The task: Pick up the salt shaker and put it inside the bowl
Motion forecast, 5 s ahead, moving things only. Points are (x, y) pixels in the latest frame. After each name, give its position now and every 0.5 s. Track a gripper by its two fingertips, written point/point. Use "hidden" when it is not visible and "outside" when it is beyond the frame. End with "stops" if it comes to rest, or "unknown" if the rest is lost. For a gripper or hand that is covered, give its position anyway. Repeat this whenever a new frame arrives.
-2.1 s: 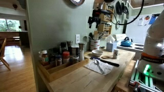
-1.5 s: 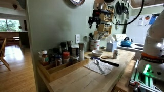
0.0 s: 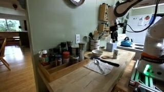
small white salt shaker: (116, 54) (116, 54) (116, 54) (116, 54) (116, 54) (116, 54) (116, 54) (115, 54) (117, 49) (116, 47) (115, 45)
gripper: (116, 41)/(114, 43) (114, 43)/(113, 44) (116, 45)/(113, 46) (117, 46)/(113, 48) (117, 47)/(113, 48) (118, 49)/(115, 50) (118, 50)/(115, 52) (118, 51)/(116, 52) (119, 46)/(117, 47) (120, 44)/(116, 44) (118, 44)/(114, 43)

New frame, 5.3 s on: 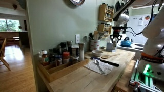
small white salt shaker: (115, 44) (113, 44) (111, 44) (111, 45) (109, 47) (109, 48) (108, 49) stops
gripper: (117, 43)/(113, 43) (113, 43)/(109, 43) (113, 43)/(109, 43) (113, 44)/(109, 43) (111, 45)/(109, 45) (109, 46)/(108, 45) (108, 48)/(108, 47) (108, 48)/(107, 47) (108, 47)/(107, 46) (114, 45)/(110, 44) (119, 43)/(112, 42)

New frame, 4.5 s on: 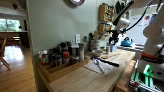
gripper: (114, 45)/(109, 44) (119, 43)/(112, 42) (120, 44)/(112, 43) (123, 43)/(115, 43) (122, 43)/(116, 43) (121, 43)/(117, 43) (121, 43)/(117, 43) (116, 42)/(115, 43) (113, 44)/(114, 44) (111, 45)/(114, 46) (109, 45)/(113, 46)

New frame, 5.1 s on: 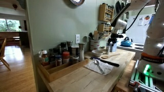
small white salt shaker: (108, 50) (108, 50) (108, 50) (108, 50) (108, 50) (108, 50) (108, 50) (108, 50) (108, 50) (108, 48) (106, 46)
gripper: (108, 45)/(112, 46) (108, 47)/(112, 48) (108, 47)/(113, 48) (107, 47)/(111, 48) (107, 48)/(111, 49) (107, 49)/(112, 51) (106, 49)/(111, 51) (106, 50)/(110, 51) (108, 51)/(111, 52) (106, 49)/(109, 50) (105, 46)/(107, 47)

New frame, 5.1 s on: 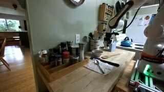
small white salt shaker: (106, 45) (108, 44) (108, 44) (108, 44) (106, 42) (105, 41) (105, 39) (105, 39) (105, 38) (106, 36) (106, 36)
gripper: (105, 45)/(108, 47) (108, 44)/(110, 45) (108, 44)/(111, 45) (108, 44)/(110, 45) (106, 42)/(108, 43) (103, 41)/(106, 42) (103, 40)/(105, 41) (103, 38)/(106, 40) (103, 37)/(106, 38) stops

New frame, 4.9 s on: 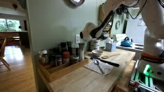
small white salt shaker: (106, 36) (105, 35) (105, 34) (105, 34) (105, 33) (104, 32) (104, 32) (104, 32) (105, 33) (106, 34) (106, 36)
gripper: (104, 36)/(107, 37) (103, 35)/(106, 37) (103, 36)/(106, 37) (103, 34)/(106, 35) (103, 32)/(107, 33) (103, 30)/(107, 31) (102, 30)/(106, 31) (102, 31)/(106, 32) (103, 32)/(106, 33) (105, 34)/(107, 35) (104, 36)/(106, 37)

